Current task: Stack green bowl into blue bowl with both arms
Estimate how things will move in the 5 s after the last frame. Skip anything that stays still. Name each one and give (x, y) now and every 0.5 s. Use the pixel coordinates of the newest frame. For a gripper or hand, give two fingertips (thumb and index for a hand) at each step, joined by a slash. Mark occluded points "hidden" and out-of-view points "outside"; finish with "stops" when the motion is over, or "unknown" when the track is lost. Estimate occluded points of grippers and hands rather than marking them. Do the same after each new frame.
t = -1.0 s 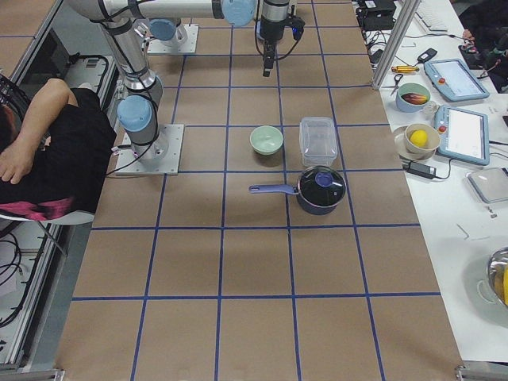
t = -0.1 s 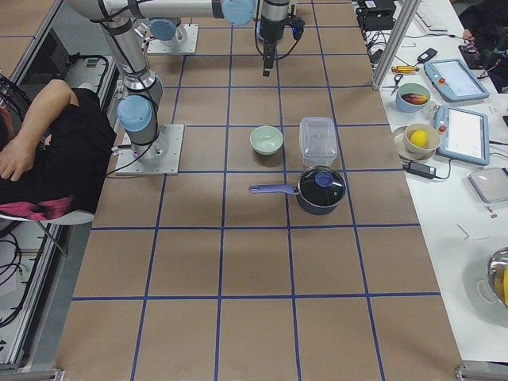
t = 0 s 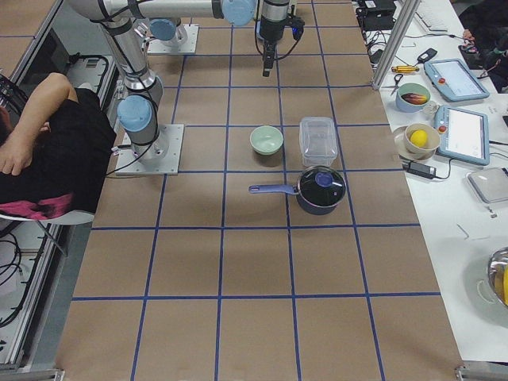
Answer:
green bowl: (267, 140) (267, 140) (267, 140) (267, 140) (267, 140) (267, 140) (267, 140) (267, 140) (269, 139) (270, 139) (275, 117)
blue bowl: hidden hidden hidden hidden hidden hidden (277, 37) (279, 48) (281, 62) (283, 77) (283, 79)
left gripper: (266, 76)/(268, 73) (265, 77)/(267, 74) (265, 79)/(267, 76) (266, 82)/(268, 79) (267, 86)/(269, 82) (269, 110)/(271, 106) (271, 143)/(273, 138) (273, 153)/(274, 149) (274, 155)/(275, 150) (275, 156)/(275, 151) (278, 132)/(278, 128)
right gripper: outside outside outside outside outside outside (279, 48)/(279, 44) (280, 56)/(280, 53) (282, 68)/(281, 64) (284, 80)/(283, 76) outside
human hand on the left: (1, 161)/(1, 171) (1, 161)/(1, 171) (9, 148)/(8, 152) (23, 124)/(20, 120) (37, 100)/(33, 88) (42, 95)/(36, 78) (43, 96)/(35, 78) outside outside outside outside

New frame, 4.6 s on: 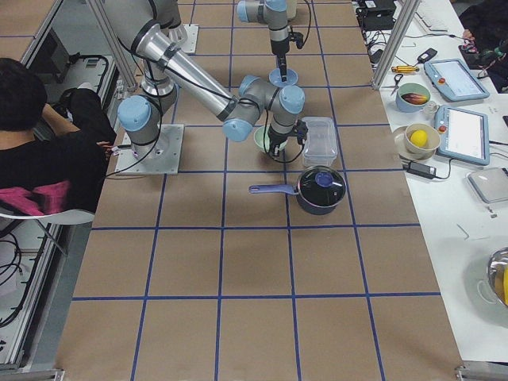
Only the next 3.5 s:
green bowl: (270, 139) (276, 113) (283, 88) (286, 74) (285, 76) stops
left gripper: (275, 156)/(275, 152) (278, 128)/(279, 124) (281, 100)/(282, 96) (284, 84)/(285, 80) (285, 85)/(286, 81) (286, 86)/(286, 82) (281, 83)/(282, 79) (275, 80)/(277, 76)

